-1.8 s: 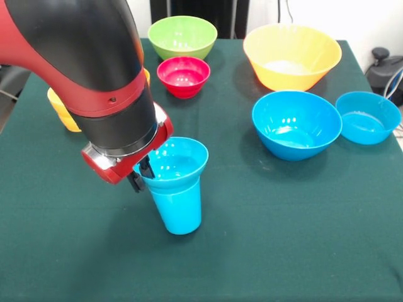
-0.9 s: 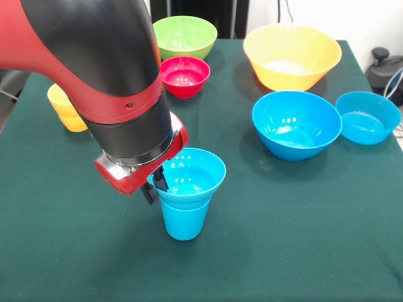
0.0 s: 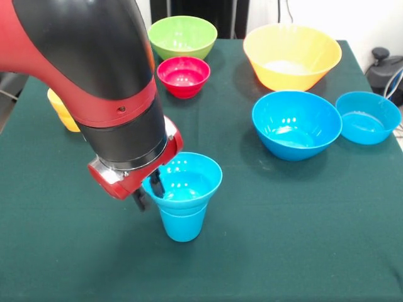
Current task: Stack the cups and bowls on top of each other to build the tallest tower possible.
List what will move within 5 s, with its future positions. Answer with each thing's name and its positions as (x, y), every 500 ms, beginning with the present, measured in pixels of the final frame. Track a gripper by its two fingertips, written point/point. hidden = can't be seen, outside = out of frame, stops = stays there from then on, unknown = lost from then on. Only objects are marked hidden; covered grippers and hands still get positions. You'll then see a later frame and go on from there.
gripper: (162, 196)/(153, 204) (179, 198)/(158, 217) (190, 201)/(169, 221) (192, 200)/(172, 220) (189, 201)/(168, 221) (180, 203)/(158, 224) (175, 192)/(152, 213) (174, 157)/(150, 178) (161, 116)/(133, 138) (160, 78)/(127, 100) (182, 92)/(149, 106)

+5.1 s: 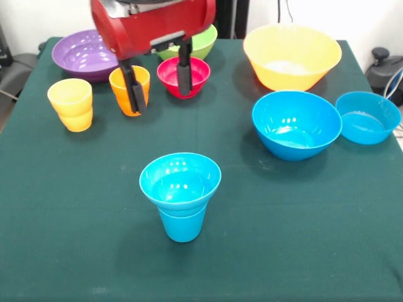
gripper: (199, 94)/(166, 106) (248, 94)/(214, 104) (302, 99)/(266, 108) (332, 103)/(295, 112) (332, 104)/(294, 112) (330, 106)/(293, 114) (330, 115)/(293, 123) (330, 120)/(293, 128) (329, 122)/(293, 130) (335, 136)/(298, 143) (342, 148)/(305, 155)

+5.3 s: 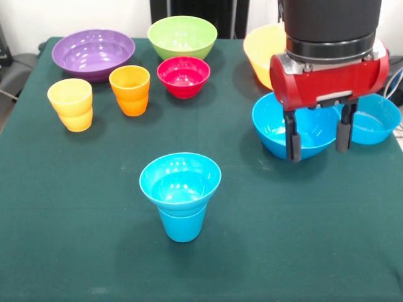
large blue bowl: (297, 125) (297, 125) (297, 125) (297, 125) (297, 125) (293, 115) (291, 110) (298, 110) (307, 108) (311, 107) (312, 108)
shallow translucent blue bowl: (368, 118) (368, 118) (368, 118) (368, 118) (368, 118) (368, 118) (368, 118) (368, 118) (372, 117) (375, 116) (380, 117)
gripper: (343, 151)/(307, 158) (350, 156)/(318, 163) (356, 152)/(328, 160) (353, 147)/(327, 153) (356, 159)/(331, 164) (354, 168)/(331, 173) (321, 168)/(299, 173) (275, 155)/(253, 159) (294, 140)/(272, 146) (334, 138)/(312, 145) (364, 156)/(340, 164)

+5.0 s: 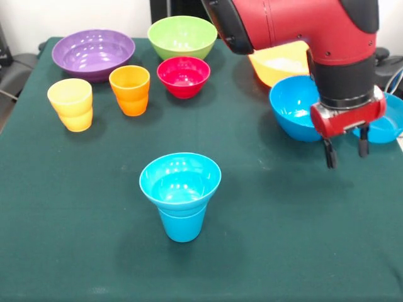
gripper: (364, 156)/(341, 164) (382, 165)/(358, 174) (400, 142)/(376, 153) outside/(387, 135) outside/(387, 129) (399, 110)/(377, 122) (380, 103)/(361, 115) (372, 106)/(355, 117) (373, 106)/(356, 118) (375, 106)/(358, 117) (379, 103)/(363, 114)

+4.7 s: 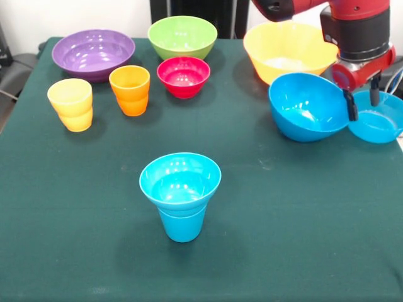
large blue bowl: (310, 107) (310, 110) (309, 106) (300, 108) stops
gripper: (377, 105)/(361, 116) (377, 103)/(362, 114) (376, 113)/(360, 123) (374, 126)/(357, 136) (374, 128)/(358, 138) (374, 128)/(358, 138) (373, 124)/(357, 133) (365, 117)/(350, 126) (362, 116)/(347, 125) (359, 119)/(344, 127) (359, 119)/(345, 127)

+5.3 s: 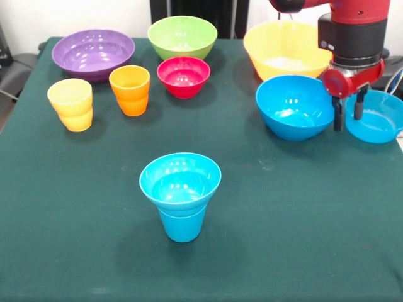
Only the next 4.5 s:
shallow translucent blue bowl: (377, 116) (377, 118) (377, 118) (373, 115) (368, 113) (373, 121) (386, 121) (397, 103) (402, 80) (394, 63)
gripper: (359, 119)/(345, 127) (356, 117)/(342, 125) (355, 116)/(341, 123) (348, 121)/(342, 124) (350, 125)/(350, 125) (358, 125)/(358, 125) (374, 117)/(374, 117) (399, 107)/(399, 107) outside (368, 62)/(368, 62)

